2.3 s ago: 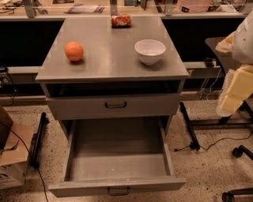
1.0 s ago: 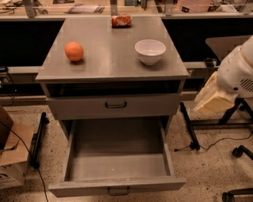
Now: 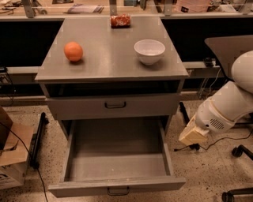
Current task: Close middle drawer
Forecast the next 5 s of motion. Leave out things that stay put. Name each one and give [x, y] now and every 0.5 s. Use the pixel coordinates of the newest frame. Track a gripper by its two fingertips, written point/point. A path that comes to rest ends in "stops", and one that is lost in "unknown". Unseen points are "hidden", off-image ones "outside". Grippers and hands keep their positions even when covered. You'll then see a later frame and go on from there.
gray drawer with black handle: [117, 157] [117, 157] [117, 157] [117, 157] [117, 157] [117, 157] [117, 157] [117, 155] [117, 155] [117, 152] [117, 149]
robot gripper: [182, 142]/[179, 138] [177, 152]/[174, 148] [168, 169]/[166, 165] [160, 183]/[157, 179] [155, 194]/[152, 190] [153, 200]/[150, 198] [155, 200]/[152, 199] [155, 200]/[152, 198] [155, 200]/[152, 197] [153, 196]/[150, 192] [151, 191]/[149, 186]

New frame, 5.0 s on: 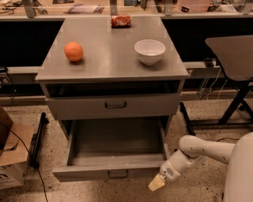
gray drawer with black handle: [117, 149] [117, 146] [117, 144] [117, 143] [117, 141] [117, 138] stops
robot gripper: [151, 191]/[149, 186] [149, 185]/[146, 181] [147, 180]/[144, 176] [147, 178]/[144, 175] [145, 174]/[143, 170] [144, 167]/[142, 164] [144, 162]/[142, 159] [143, 159]/[141, 155] [143, 158]/[141, 154] [143, 157]/[140, 153] [142, 155]/[140, 152]

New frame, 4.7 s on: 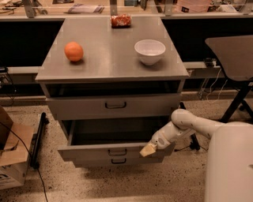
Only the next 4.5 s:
robot gripper: [143, 156]/[140, 153] [142, 155]/[140, 152] [142, 154]/[139, 151] [141, 153]/[139, 150] [141, 151]/[139, 148] [141, 152]/[138, 148] [140, 151]/[138, 147] [140, 150]/[137, 146] [140, 149]/[138, 146] [138, 151]/[137, 147]

